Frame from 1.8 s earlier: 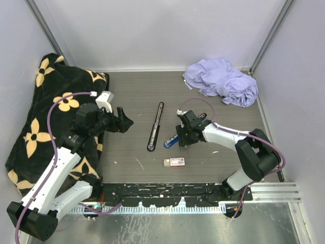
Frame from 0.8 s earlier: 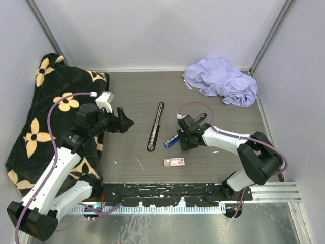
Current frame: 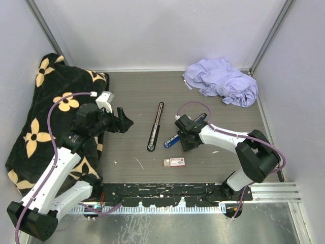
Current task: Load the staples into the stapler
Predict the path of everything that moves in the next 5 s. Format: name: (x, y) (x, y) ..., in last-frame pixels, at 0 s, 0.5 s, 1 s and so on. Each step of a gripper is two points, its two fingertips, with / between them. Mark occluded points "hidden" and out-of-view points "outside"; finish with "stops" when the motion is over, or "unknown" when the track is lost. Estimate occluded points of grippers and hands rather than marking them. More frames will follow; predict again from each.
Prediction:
robot's right gripper: (185, 150)/(189, 149) (174, 130)/(177, 129) (175, 134)/(179, 133) (175, 136)/(178, 135) stops

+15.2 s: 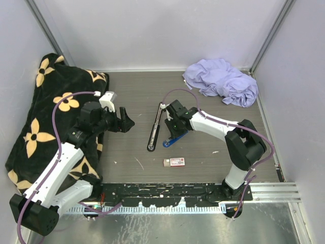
robot's left gripper: (121, 120)/(134, 122) (121, 120)/(134, 122) (121, 120)/(134, 122) (134, 126)/(145, 130) (159, 140)/(167, 149) (165, 139)/(170, 147) (166, 140)/(170, 145) stops

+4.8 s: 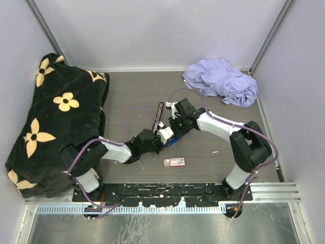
robot's left gripper: (167, 141)/(169, 143) (167, 141)/(169, 143) (167, 141)/(169, 143) (167, 141)/(169, 143) (168, 140)/(169, 143) (167, 135)/(173, 144) (146, 116)/(158, 118) (150, 121)/(161, 122) (158, 116)/(167, 117) (169, 123)/(177, 126) (157, 115)/(166, 119)
robot's right gripper: (174, 137)/(177, 135) (174, 137)/(177, 135) (174, 137)/(177, 135) (173, 137)/(177, 134) (172, 136)/(178, 133) (180, 128)/(187, 126) (188, 126)/(197, 125) (189, 130)/(198, 130) (188, 129)/(197, 128) (187, 129)/(196, 129) (185, 132)/(193, 132)

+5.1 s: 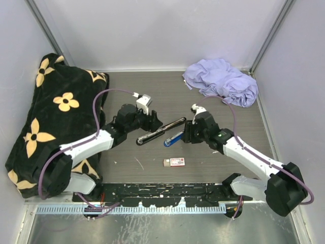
robot's left gripper: (154, 118)/(162, 123) (136, 131)/(146, 134) (131, 132)/(142, 135) (130, 132)/(140, 135) (134, 134)/(143, 138) (154, 148)/(160, 152) (160, 156)/(166, 157) (160, 159)/(166, 159) (164, 159)/(168, 160) (165, 160)/(166, 160) (161, 160)/(162, 160)
robot's right gripper: (181, 138)/(188, 137) (165, 158)/(171, 157) (165, 159)/(170, 159) (165, 159)/(169, 159) (167, 160)/(171, 160) (171, 153)/(179, 152) (184, 158)/(191, 158) (182, 159)/(188, 160) (183, 159)/(188, 160) (183, 159)/(188, 159) (180, 158)/(184, 158)

